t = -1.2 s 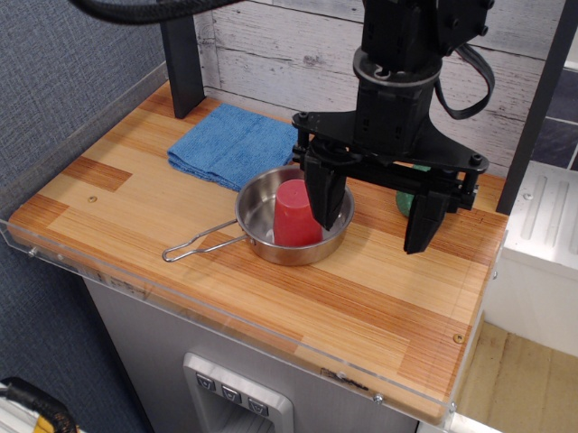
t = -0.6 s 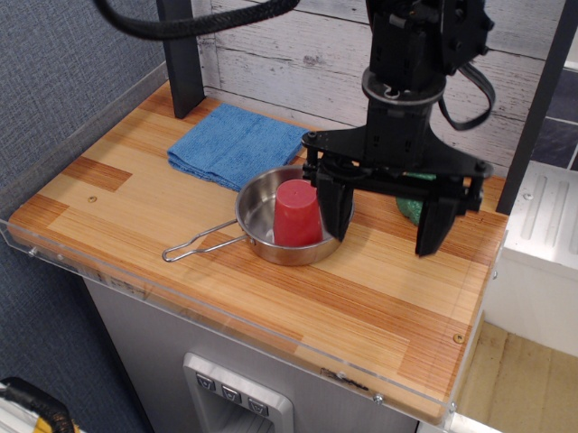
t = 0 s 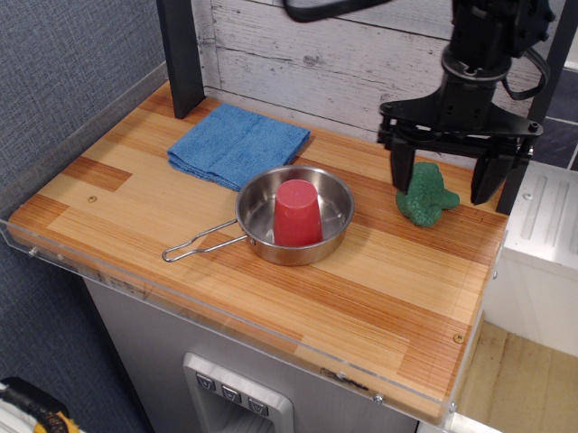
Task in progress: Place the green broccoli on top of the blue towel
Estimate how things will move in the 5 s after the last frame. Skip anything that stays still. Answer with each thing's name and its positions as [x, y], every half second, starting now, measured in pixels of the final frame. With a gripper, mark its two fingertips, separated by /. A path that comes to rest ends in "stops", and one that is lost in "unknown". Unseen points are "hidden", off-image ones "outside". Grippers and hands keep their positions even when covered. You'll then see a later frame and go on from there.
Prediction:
green toy broccoli: [425, 194] [425, 194] [422, 193] [420, 190] [417, 182] [362, 142] [291, 111] [239, 115] [224, 132] [219, 143] [219, 143]
black robot gripper: [402, 192]/[478, 204] [398, 189]/[467, 203] [392, 196]/[452, 209] [391, 198]/[443, 209] [388, 188]/[442, 197] [332, 149]/[386, 154] [260, 120]/[313, 121] [210, 123]/[260, 124] [195, 137]/[243, 137] [188, 140]/[242, 140] [197, 117]/[258, 118]

